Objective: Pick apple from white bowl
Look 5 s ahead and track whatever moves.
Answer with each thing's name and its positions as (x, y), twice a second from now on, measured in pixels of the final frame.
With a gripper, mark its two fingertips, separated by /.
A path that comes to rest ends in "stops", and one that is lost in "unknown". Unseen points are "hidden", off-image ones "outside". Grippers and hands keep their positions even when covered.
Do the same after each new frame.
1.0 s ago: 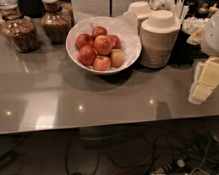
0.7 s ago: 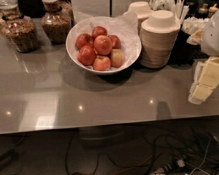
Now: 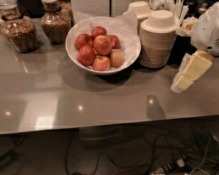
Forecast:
robot gripper: (176, 90)/(177, 32) (156, 77)/(164, 23) (137, 67)/(146, 16) (126, 63)/(135, 15) (116, 59)/(124, 14) (114, 59)/(122, 16) (106, 57)/(116, 18) (103, 55)/(111, 24) (102, 56)/(111, 28) (100, 56)/(107, 32) (99, 55)/(105, 34)

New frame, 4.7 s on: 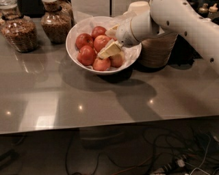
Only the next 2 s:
red apple: (103, 44) (103, 44) (103, 44) (103, 42) (103, 40)
robot gripper: (100, 56)/(106, 33) (99, 55)/(105, 34) (99, 54)/(104, 35) (99, 53)/(104, 34) (99, 52)/(104, 31)

